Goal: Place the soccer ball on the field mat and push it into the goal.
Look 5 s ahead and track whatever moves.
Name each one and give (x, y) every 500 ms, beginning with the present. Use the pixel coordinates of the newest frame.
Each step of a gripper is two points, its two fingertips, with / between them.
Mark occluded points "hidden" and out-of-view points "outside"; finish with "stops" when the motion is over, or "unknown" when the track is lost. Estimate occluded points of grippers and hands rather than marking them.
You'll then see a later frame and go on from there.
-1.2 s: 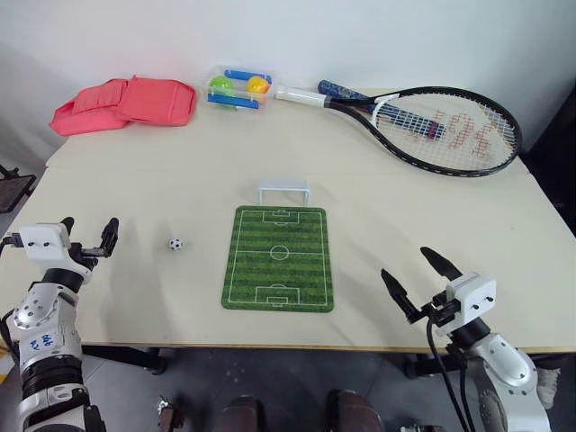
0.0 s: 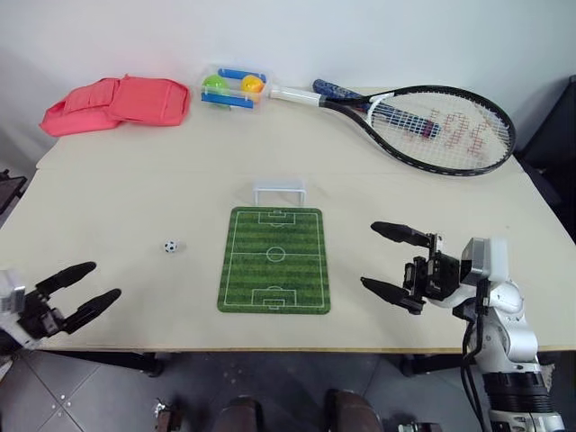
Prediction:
mini soccer ball: (170, 247) (169, 247) (172, 246) (211, 260) (280, 293) (281, 293) (282, 293) (279, 293) (278, 280) (280, 258) (282, 237)
left gripper: (95, 265)/(121, 291) (154, 238)/(173, 259) (173, 238)/(185, 249) (215, 253)/(221, 263) (285, 284)/(287, 301) (288, 283)/(290, 312) (291, 282)/(291, 320) (258, 270)/(260, 306) (254, 257)/(257, 284) (270, 242)/(272, 257) (286, 227)/(288, 230)
right gripper: (361, 278)/(371, 226) (364, 278)/(376, 227) (362, 276)/(376, 226) (370, 291)/(381, 238) (388, 328)/(388, 267) (382, 323)/(385, 263) (377, 317)/(382, 258) (380, 317)/(385, 260) (381, 314)/(387, 259) (379, 310)/(389, 257) (377, 306)/(391, 256)

